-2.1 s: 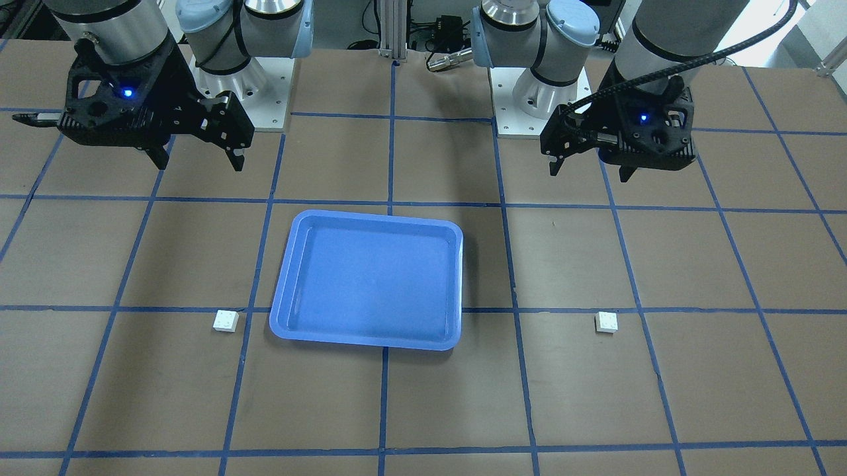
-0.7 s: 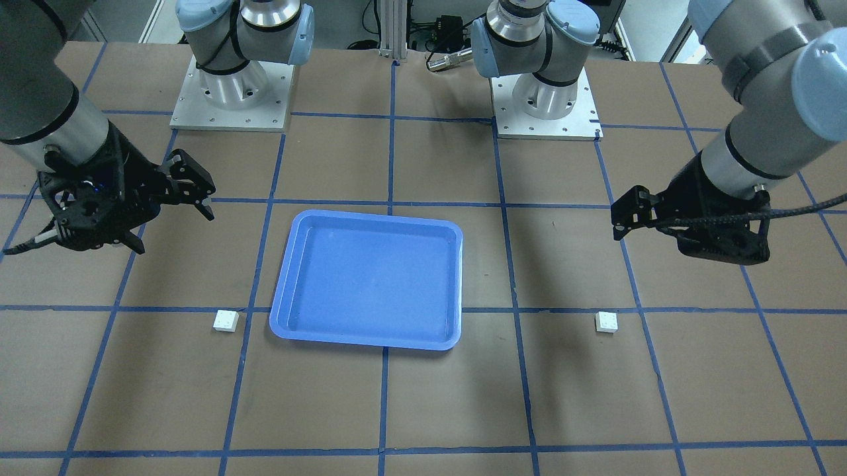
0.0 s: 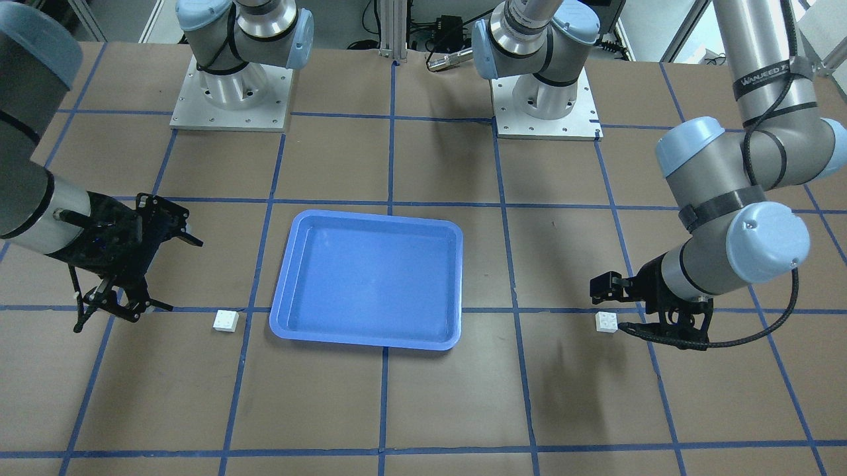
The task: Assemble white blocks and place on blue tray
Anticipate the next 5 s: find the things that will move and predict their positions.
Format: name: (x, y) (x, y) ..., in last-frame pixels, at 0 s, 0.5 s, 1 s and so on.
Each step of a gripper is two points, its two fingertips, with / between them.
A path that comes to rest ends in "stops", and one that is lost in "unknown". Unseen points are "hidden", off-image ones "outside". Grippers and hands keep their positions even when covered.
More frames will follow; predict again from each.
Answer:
small white block: (225, 320) (225, 320) (225, 320) (225, 320) (225, 320) (225, 320) (223, 323) (223, 322) (225, 315) (239, 303) (261, 288)
small white block: (606, 321) (606, 321) (606, 321) (608, 322) (613, 324) (618, 326) (575, 320) hidden hidden hidden hidden
robot's left gripper: (643, 310)/(594, 301) (636, 324)/(589, 313) (627, 329)/(582, 317) (622, 329)/(582, 318) (612, 328)/(591, 322) (618, 330)/(600, 325) (600, 327)/(580, 324) (501, 306)/(481, 304) (428, 279)/(409, 277) (397, 269)/(379, 266) (385, 276)/(368, 273)
robot's right gripper: (200, 246)/(171, 304) (159, 276)/(141, 334) (187, 273)/(173, 325) (221, 282)/(207, 328) (228, 286)/(215, 332) (230, 294)/(216, 339) (231, 311)/(224, 333) (228, 317)/(221, 335) (235, 299)/(228, 318) (257, 272)/(251, 291) (262, 269)/(256, 287)

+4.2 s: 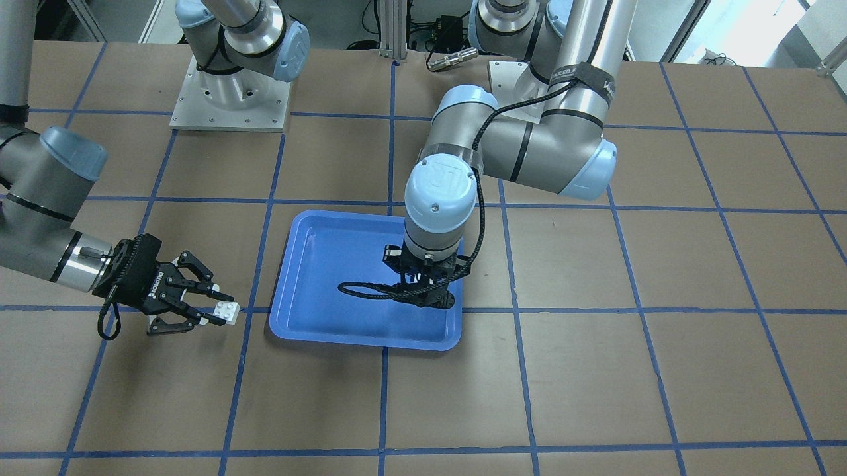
small white block: (226, 312) (249, 297) (271, 282) (293, 267) (310, 265) (326, 263) (338, 265) (351, 267) (353, 268) (357, 269) (361, 271)
robot's left gripper: (411, 272)/(393, 269) (390, 273)/(372, 269) (384, 279)/(367, 275) (385, 280)/(366, 277) (396, 277)/(351, 269) (431, 278)/(383, 268) (504, 265)/(449, 259) (582, 238)/(522, 236) (616, 213)/(555, 213) (620, 200)/(558, 200) (635, 200)/(573, 198)
robot's right gripper: (246, 284)/(240, 303) (259, 270)/(253, 288) (269, 267)/(264, 285) (298, 258)/(295, 276) (323, 254)/(320, 271) (331, 257)/(327, 273) (348, 260)/(345, 277) (354, 259)/(351, 276) (358, 258)/(355, 275) (360, 261)/(357, 277) (364, 263)/(361, 279)

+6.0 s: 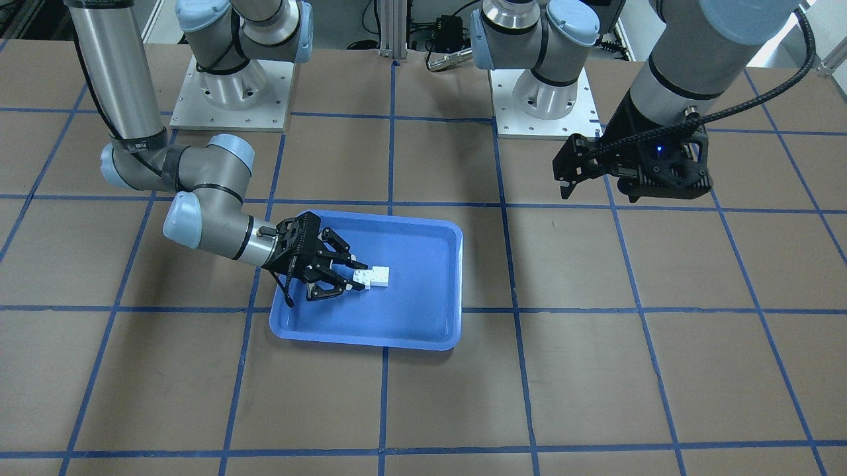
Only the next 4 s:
robot's right gripper: (365, 270)/(363, 287) (368, 269)/(366, 285) (368, 267)/(366, 283) (369, 265)/(367, 282) (366, 254)/(358, 295) (356, 261)/(334, 308) (319, 234)/(285, 282) (257, 184)/(203, 228) (241, 162)/(172, 183)

